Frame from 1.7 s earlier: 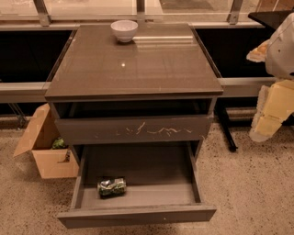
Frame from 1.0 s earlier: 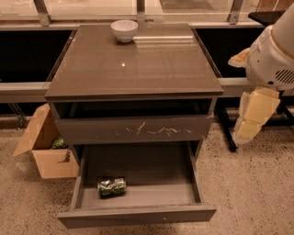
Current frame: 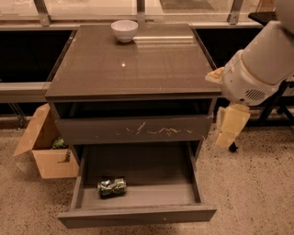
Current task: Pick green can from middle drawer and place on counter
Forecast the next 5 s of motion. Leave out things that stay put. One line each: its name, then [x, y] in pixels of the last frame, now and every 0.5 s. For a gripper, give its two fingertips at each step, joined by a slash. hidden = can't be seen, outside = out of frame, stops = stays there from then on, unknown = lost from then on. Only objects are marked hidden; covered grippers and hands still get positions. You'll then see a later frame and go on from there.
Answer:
robot gripper: [220, 149]/[206, 78] [197, 165]/[186, 98] [175, 181]/[165, 119] [167, 183]/[158, 125] [158, 186]/[150, 130] [154, 188]/[144, 135] [150, 190]/[138, 140] [143, 193]/[131, 146] [140, 195]/[127, 149] [137, 197]/[125, 154] [133, 200]/[122, 158]

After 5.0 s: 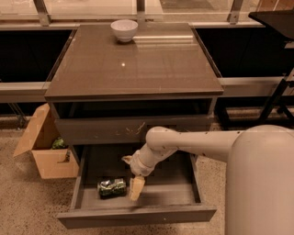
crushed green can: [112, 187] [112, 187] [112, 187] [112, 187] [112, 187] [110, 186] [105, 183] [108, 184] [116, 186] [121, 188] [124, 184]
robot gripper: [133, 200]/[122, 158] [128, 199]/[120, 157] [123, 198]/[117, 155] [119, 197]/[115, 154] [116, 197]/[113, 156] [113, 195]/[111, 160] [110, 188]/[109, 170] [113, 190]/[112, 171] [122, 193]/[119, 173] [127, 196]/[124, 174] [130, 192]/[128, 171]

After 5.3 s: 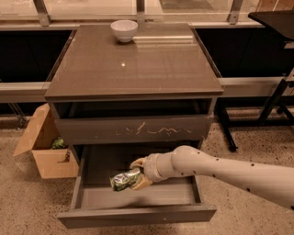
crushed green can: [126, 179] [128, 173] [131, 166] [133, 154] [134, 147] [149, 125] [159, 103] [160, 100] [162, 90] [165, 76] [168, 61]
robot gripper: [132, 189]/[130, 167] [135, 183]/[133, 159] [137, 177]/[136, 152] [139, 165]/[139, 139] [141, 158]/[140, 131] [154, 137]/[156, 109] [164, 117]/[169, 88] [164, 114]/[170, 85] [165, 105]/[171, 76] [167, 90]/[175, 63] [169, 76]/[178, 50]

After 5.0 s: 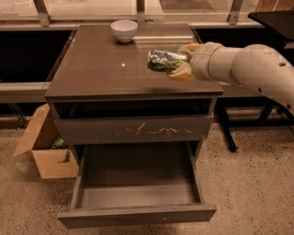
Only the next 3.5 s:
crushed green can: [168, 61] [168, 59] [168, 56] [167, 54] [168, 54] [171, 54] [175, 52] [178, 52]
robot gripper: [169, 76]/[178, 50] [168, 73]/[178, 49] [168, 70]/[178, 48] [167, 67]/[177, 47] [168, 66]/[179, 48] [171, 65]/[182, 48] [174, 61]/[184, 45] [170, 67]/[187, 41]

